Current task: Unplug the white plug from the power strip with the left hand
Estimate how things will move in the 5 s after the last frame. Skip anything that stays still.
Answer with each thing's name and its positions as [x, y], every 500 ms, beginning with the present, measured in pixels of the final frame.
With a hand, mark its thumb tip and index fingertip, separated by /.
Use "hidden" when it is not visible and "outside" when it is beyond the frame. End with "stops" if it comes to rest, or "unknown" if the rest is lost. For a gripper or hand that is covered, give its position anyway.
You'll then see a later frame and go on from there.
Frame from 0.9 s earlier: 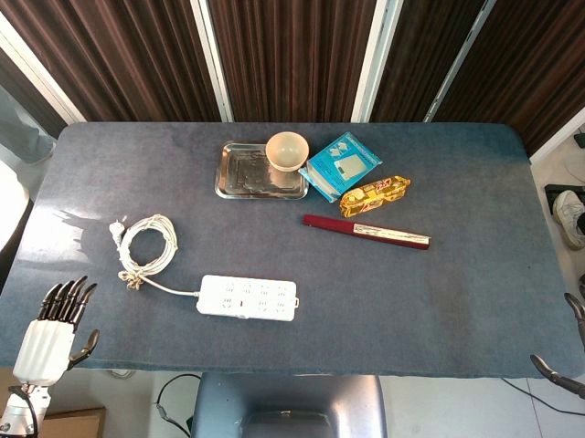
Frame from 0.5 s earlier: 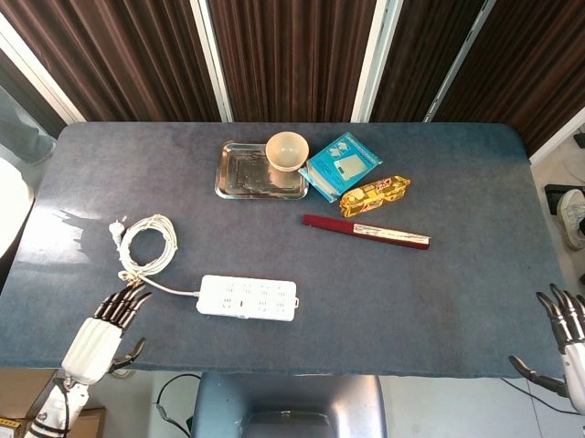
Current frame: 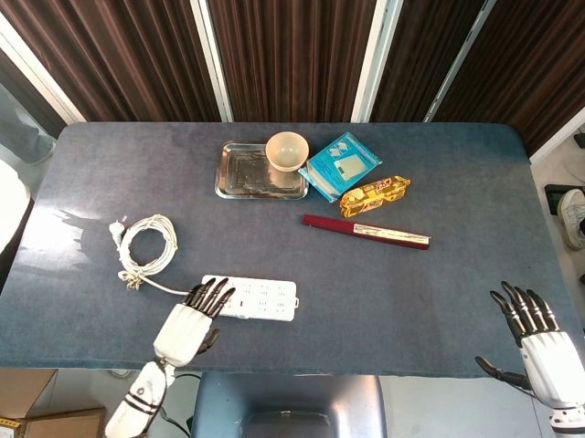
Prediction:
white plug adapter: [240, 304] [240, 304] [240, 303] [243, 304] [244, 299] [250, 307] [251, 308] [251, 308] [250, 309] [244, 304] [208, 301]
left robot hand: [218, 329]/[234, 288] [237, 321]/[253, 282] [249, 315]/[262, 283] [252, 314]/[261, 293] [253, 310]/[260, 291] [257, 318]/[265, 299] [259, 319]/[266, 301] [259, 319]/[266, 301] [257, 320]/[265, 302] [256, 317]/[262, 297] [220, 314]/[225, 292]
right robot hand: [475, 357]/[491, 291] [472, 358]/[484, 293] [467, 361]/[475, 295] [430, 351]/[424, 298] [352, 335]/[320, 310] [325, 330]/[296, 308] [321, 332]/[295, 312] [315, 331]/[289, 311] [312, 331]/[286, 310] [311, 331]/[285, 310] [321, 320]/[293, 290]

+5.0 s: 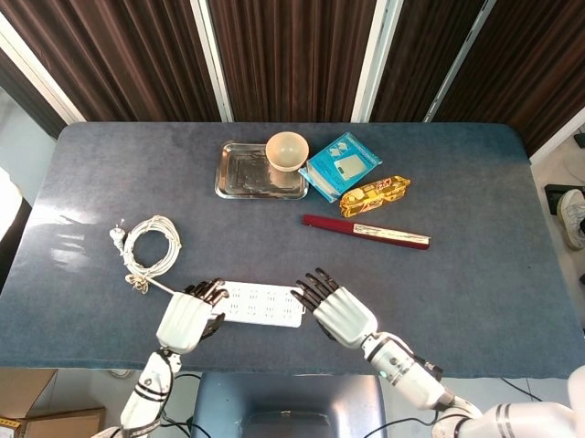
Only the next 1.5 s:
white plug adapter: [211, 301] [164, 301] [151, 299] [144, 297]
left robot hand: [223, 314]/[228, 293] [177, 314]/[180, 286] [122, 323]/[118, 283] [86, 329]/[76, 282]
right robot hand: [319, 321]/[291, 291] [352, 304]/[323, 269] [424, 321]/[418, 270] [474, 334]/[484, 271]

